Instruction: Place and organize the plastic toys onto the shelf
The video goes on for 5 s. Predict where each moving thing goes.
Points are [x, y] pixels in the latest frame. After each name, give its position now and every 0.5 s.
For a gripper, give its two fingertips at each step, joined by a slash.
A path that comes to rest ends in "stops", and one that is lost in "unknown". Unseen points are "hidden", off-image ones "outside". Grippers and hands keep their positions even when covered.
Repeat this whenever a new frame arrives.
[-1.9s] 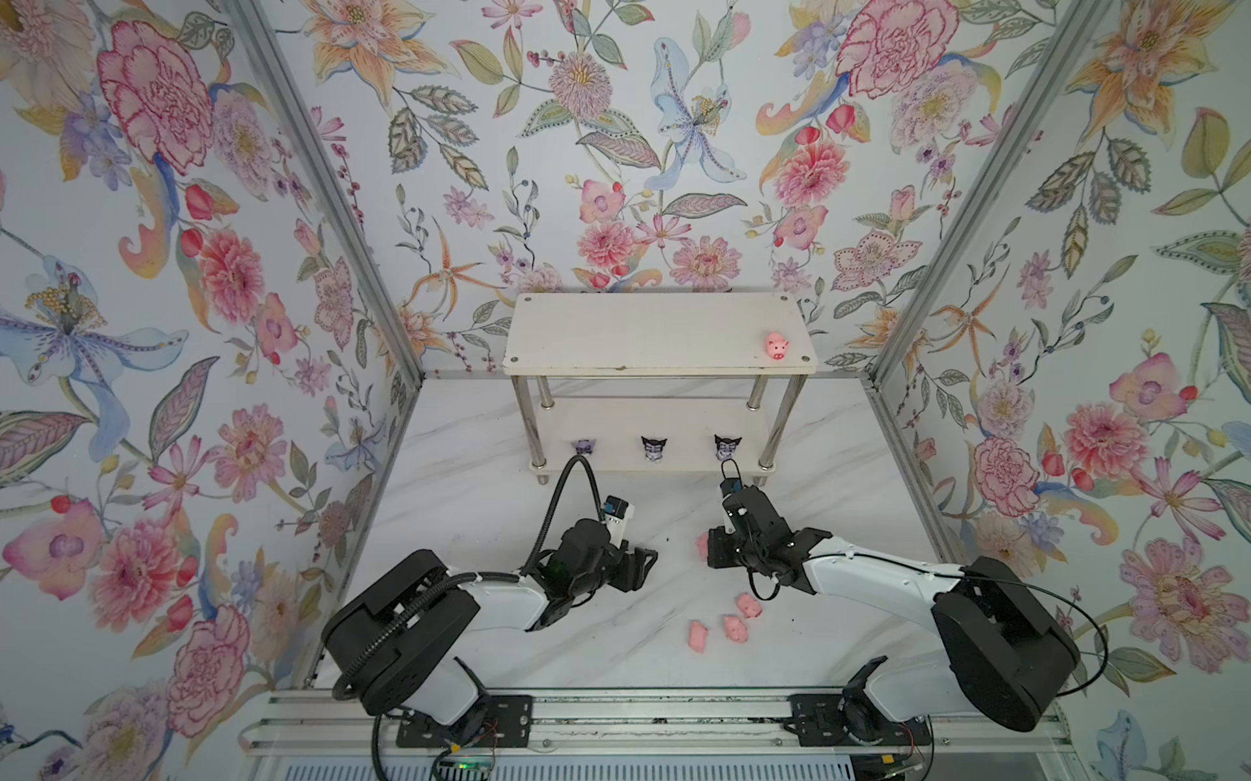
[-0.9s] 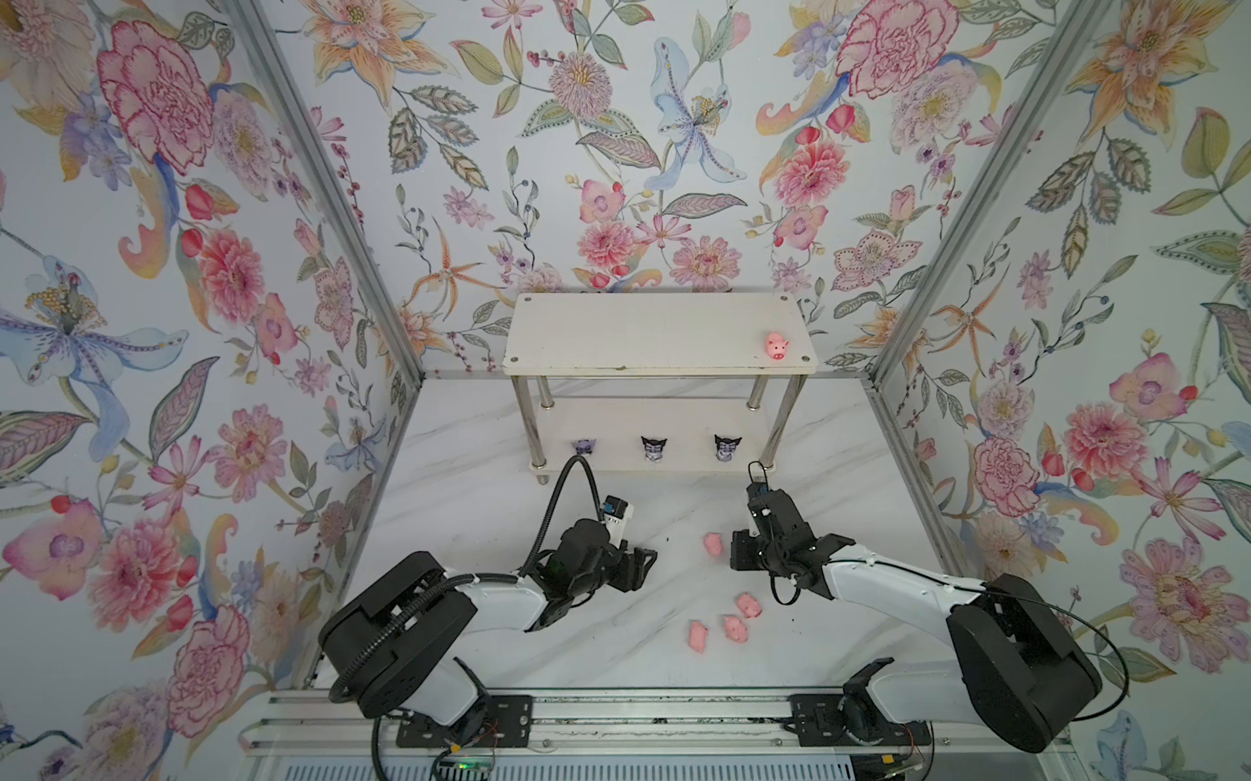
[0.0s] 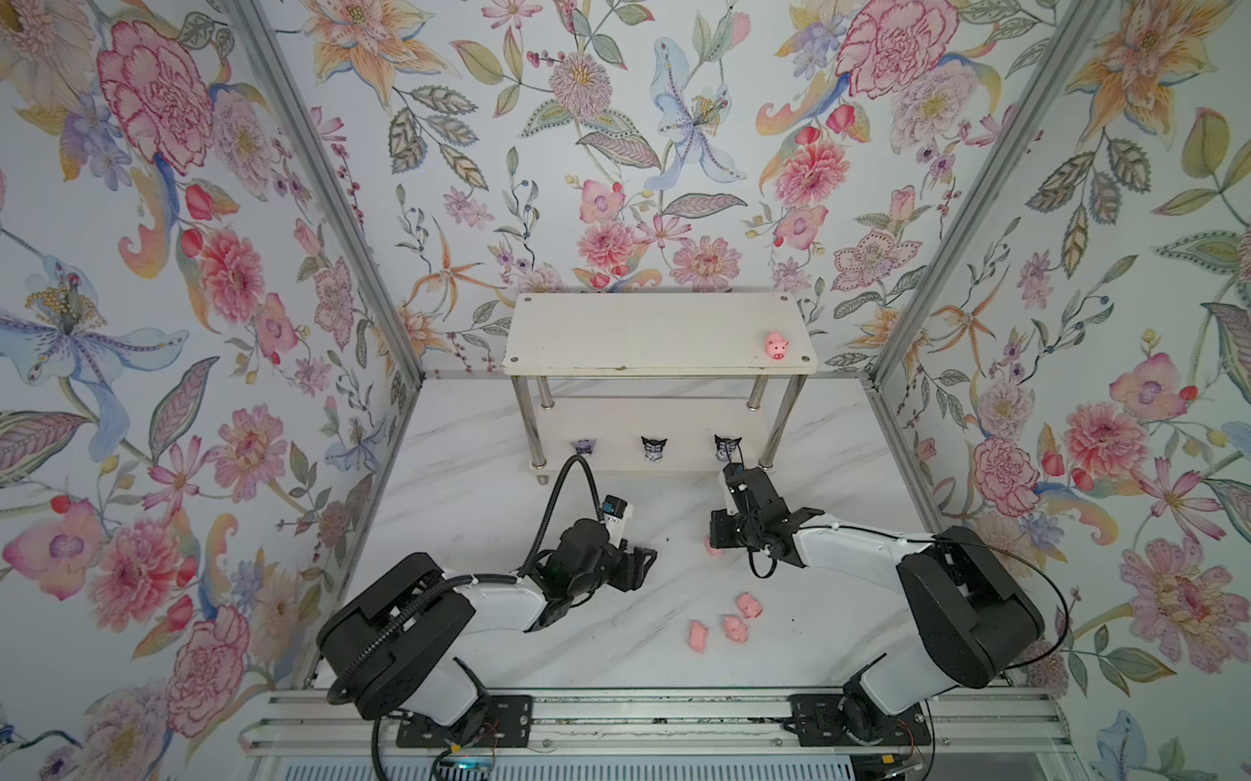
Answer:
pink toy pig: [713, 545] [721, 560] [723, 564] hidden [657, 558] [650, 567] [643, 575] [637, 582] [642, 561] [649, 529] [648, 529]
left gripper: [657, 555]/[647, 572] [655, 555]/[645, 572] [655, 555]/[645, 572] [653, 556]/[643, 574] [637, 549]/[625, 570] [625, 552]/[614, 573] [612, 556]/[603, 576] [602, 558]/[594, 578] [603, 558]/[595, 577] [606, 553]/[598, 574] [607, 548]/[599, 569]
right gripper: [711, 543]/[713, 521] [725, 570]/[727, 547] [731, 574]/[721, 553] [710, 574]/[708, 553] [661, 580]/[663, 556] [661, 592]/[662, 569] [662, 605]/[661, 582] [656, 613]/[656, 590] [644, 585]/[647, 564] [656, 550]/[658, 529] [650, 547]/[651, 526]

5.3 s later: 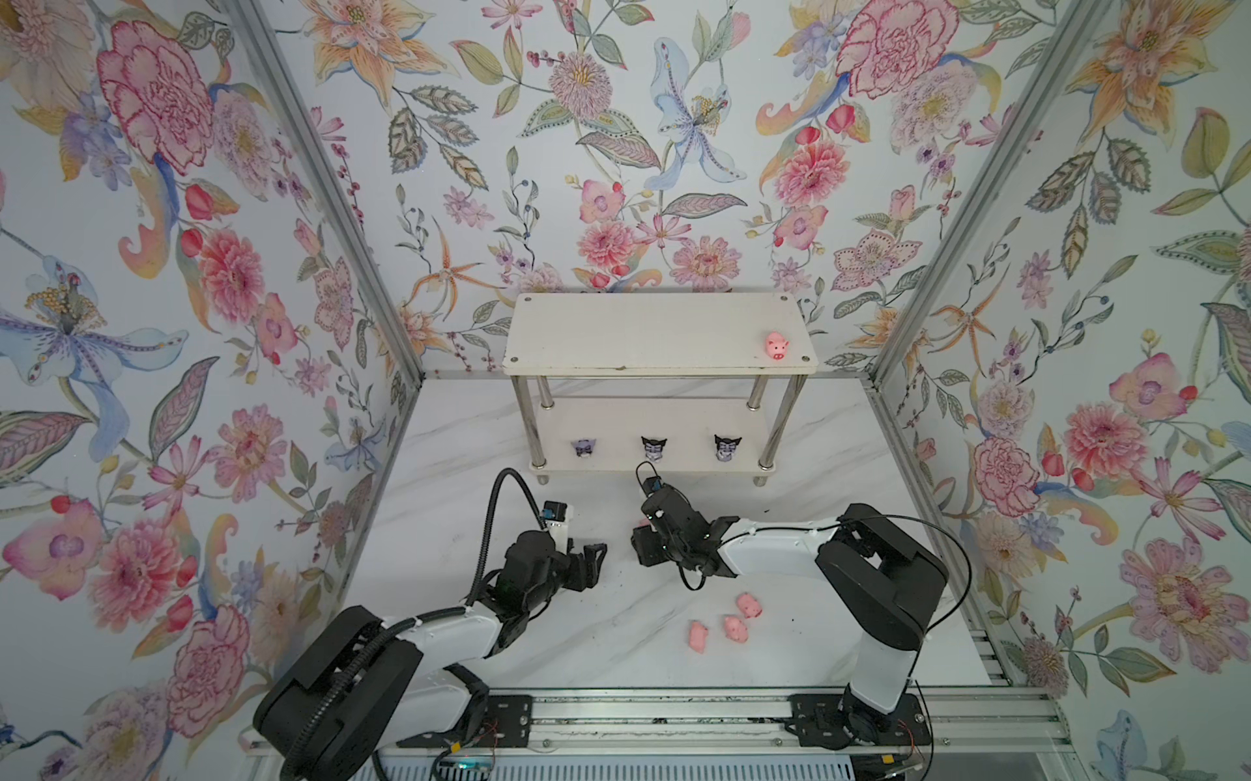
pink toy pig: [647, 529] hidden hidden [724, 413] [728, 375] [733, 337] [730, 332] hidden hidden hidden hidden
right gripper: [635, 547]/[639, 527] [630, 539]/[636, 523] [652, 515]/[660, 499] [720, 427]/[733, 413] [723, 387]/[738, 376] [726, 347]/[743, 339] [721, 340]/[740, 333] [716, 345]/[735, 337] [704, 346]/[723, 338] stops

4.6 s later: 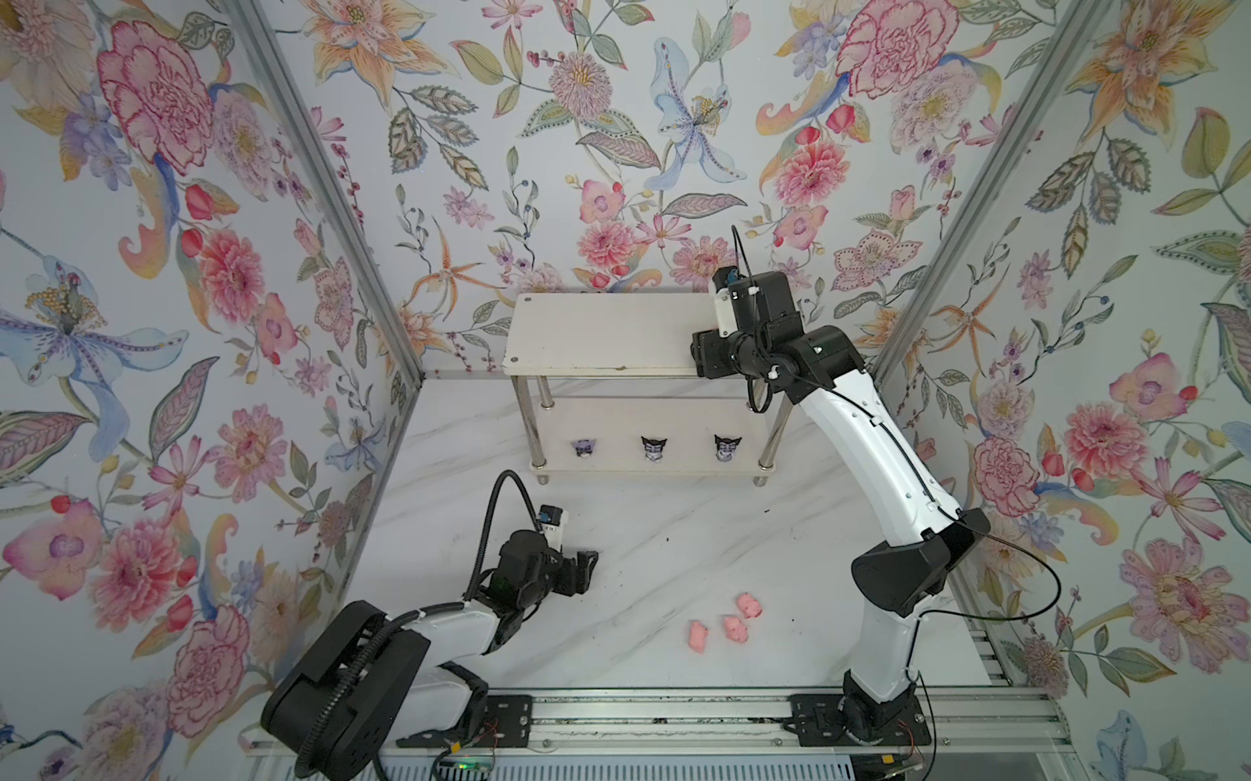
right gripper: [700, 348]/[719, 340] [704, 342]/[723, 336] [704, 343]/[725, 338] [700, 344]/[729, 338] [703, 359]/[732, 353] [714, 460]/[739, 448] [698, 604]/[713, 585] [669, 640]/[686, 621] [652, 637]/[671, 620] [678, 661]/[691, 639] [642, 620]/[659, 604]

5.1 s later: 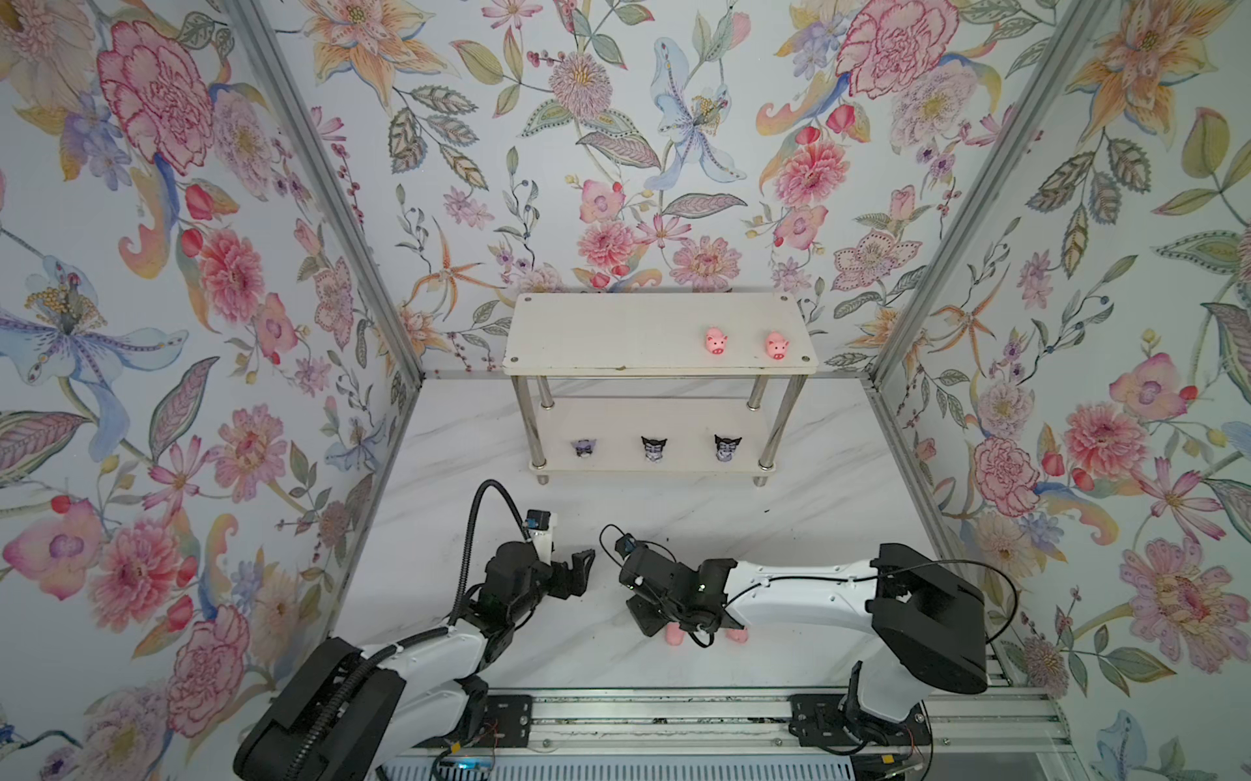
pink toy pig: [674, 633] [674, 633] hidden hidden [655, 615] hidden hidden hidden hidden hidden hidden
right gripper: [637, 615]/[655, 599] [706, 650]/[710, 627] [635, 637]/[651, 619] [646, 618]/[666, 604] [653, 631]/[663, 607] [649, 621]/[663, 607] [643, 560]/[659, 549] [641, 403]/[661, 395] [640, 355]/[659, 349] stops

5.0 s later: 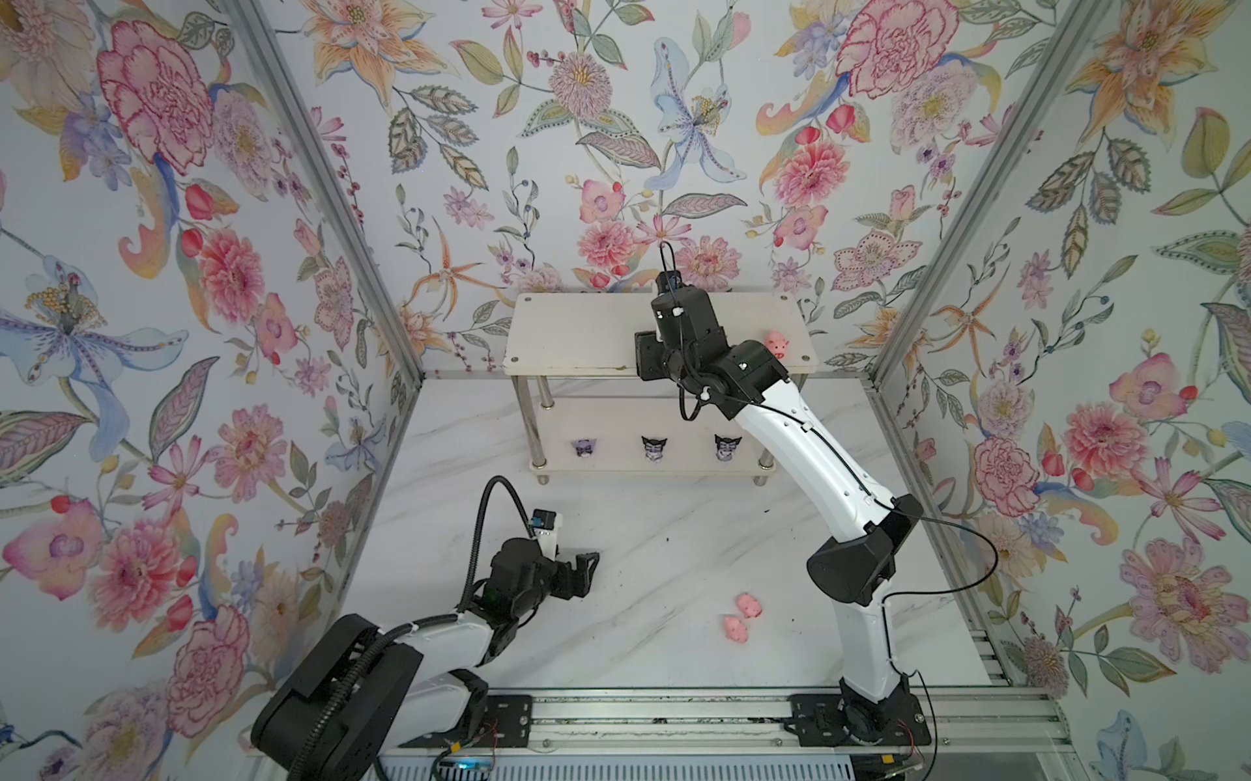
pink toy pig: [735, 627] [735, 627] [735, 627] [735, 627] [735, 627] [735, 627] [735, 627] [735, 627] [734, 627] [715, 628] [653, 627]
right gripper: [641, 346]/[661, 342] [640, 346]/[661, 342] [640, 346]/[661, 342] [639, 346]/[661, 342] [636, 346]/[662, 342] [631, 347]/[662, 342] [649, 367]/[677, 360] [723, 460]/[748, 450] [744, 599]/[756, 580] [717, 631]/[722, 608] [651, 618]/[656, 595]

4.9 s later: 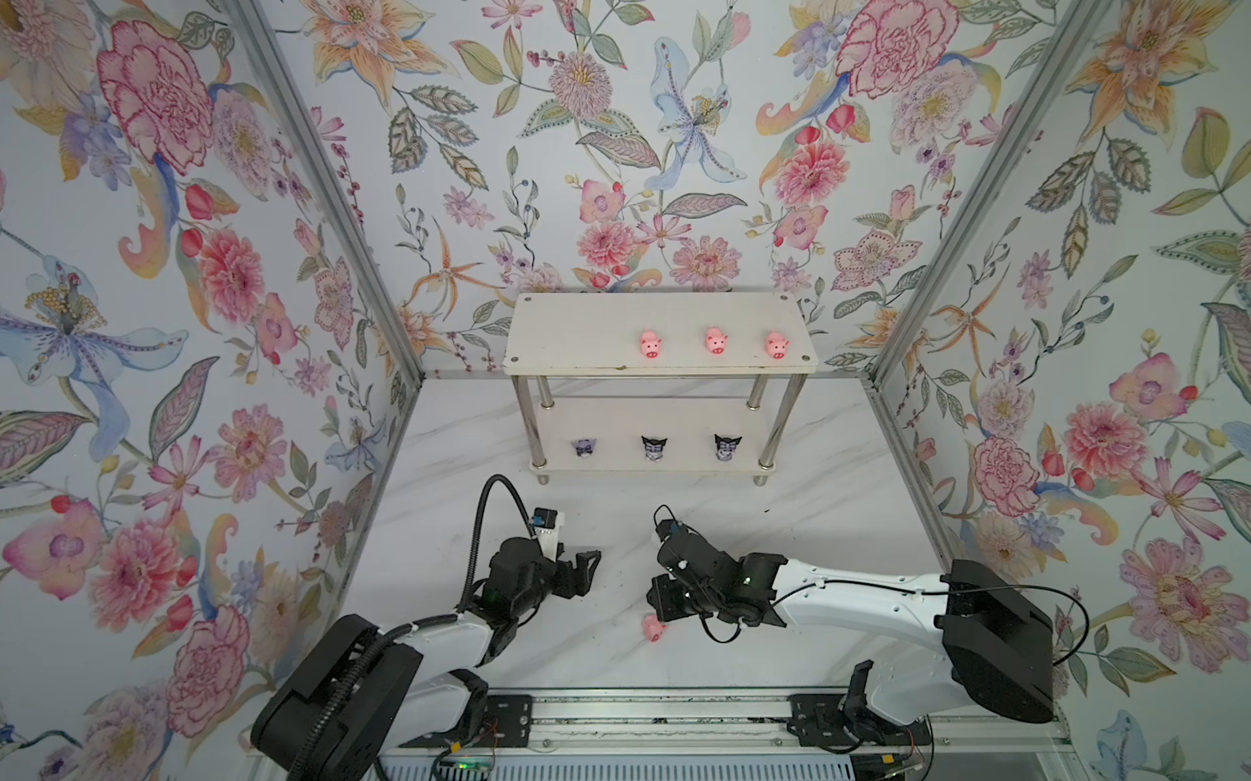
left gripper: [602, 553]/[592, 574] [600, 551]/[592, 572] [600, 549]/[592, 570] [600, 549]/[592, 570] [600, 549]/[592, 570] [600, 549]/[592, 570] [600, 549]/[592, 570] [600, 549]/[592, 570] [598, 549]/[590, 570] [596, 549]/[589, 570] [624, 577]/[613, 600]
right gripper: [653, 611]/[655, 588] [645, 644]/[661, 623] [637, 640]/[657, 623] [643, 637]/[659, 619] [624, 654]/[642, 634] [643, 639]/[656, 618] [657, 639]/[667, 617] [674, 643]/[678, 620] [642, 642]/[653, 618] [646, 618]/[646, 593] [683, 621]/[683, 596]

